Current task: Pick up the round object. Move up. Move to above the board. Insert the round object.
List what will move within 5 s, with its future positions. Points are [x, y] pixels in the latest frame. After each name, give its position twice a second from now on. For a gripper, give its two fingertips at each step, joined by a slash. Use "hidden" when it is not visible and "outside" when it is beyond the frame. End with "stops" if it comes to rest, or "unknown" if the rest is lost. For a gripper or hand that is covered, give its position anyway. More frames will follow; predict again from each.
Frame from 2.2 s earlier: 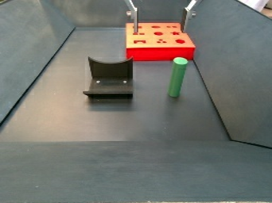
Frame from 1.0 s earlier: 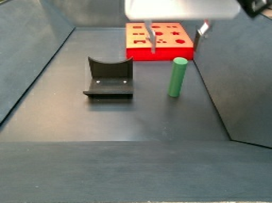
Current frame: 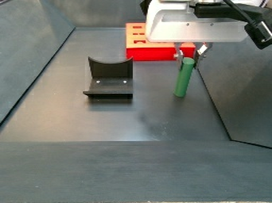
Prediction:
green cylinder peg: [184, 77] [184, 76] [183, 74] [186, 71] [200, 57] [219, 34] [208, 12] [182, 2] hidden hidden hidden
gripper: [176, 68]/[197, 67] [179, 68]/[194, 67] [180, 68]/[195, 68] [179, 60]/[194, 60] [191, 44]/[209, 44] [215, 19]/[236, 19] outside outside outside outside outside

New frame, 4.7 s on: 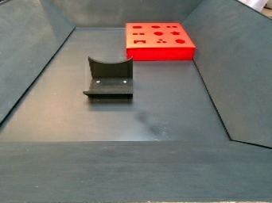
green cylinder peg: hidden hidden hidden hidden hidden hidden [159, 3] [160, 8] [161, 12] [162, 13] [162, 14]
gripper: outside outside outside outside outside outside outside outside [156, 2]/[167, 2] [157, 3]/[168, 3] [158, 4]/[169, 4]

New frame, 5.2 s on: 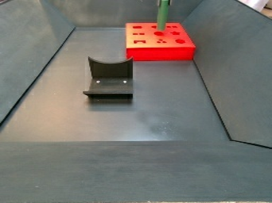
gripper: [158, 4]/[169, 4] [159, 6]/[170, 5] [160, 8]/[171, 8] [160, 9]/[171, 9] [160, 9]/[171, 9] [160, 9]/[171, 9] [160, 9]/[171, 9] [160, 9]/[171, 9] [161, 9]/[171, 9] [158, 10]/[168, 9] [157, 10]/[167, 9]

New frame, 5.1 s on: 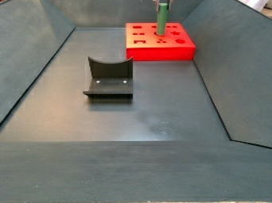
green cylinder peg: [162, 19] [162, 19] [162, 19] [162, 19] [161, 19] [162, 19] [162, 19] [158, 23] [159, 28] [160, 30] [157, 31]
gripper: [157, 10]/[168, 9] [157, 10]/[168, 9] [158, 9]/[167, 8] [157, 10]/[167, 8] [157, 10]/[167, 9] [158, 10]/[168, 8] [157, 10]/[167, 8] [154, 14]/[163, 13] [155, 19]/[165, 18] [156, 22]/[166, 20] [153, 23]/[162, 22]

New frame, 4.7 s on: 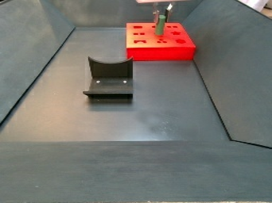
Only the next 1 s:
green cylinder peg: [160, 30] [155, 32] [151, 33]
red board with shaped holes: [159, 41] [154, 42] [151, 42]
gripper: [156, 22]/[165, 21] [150, 25]/[160, 23] [145, 26]/[155, 25]

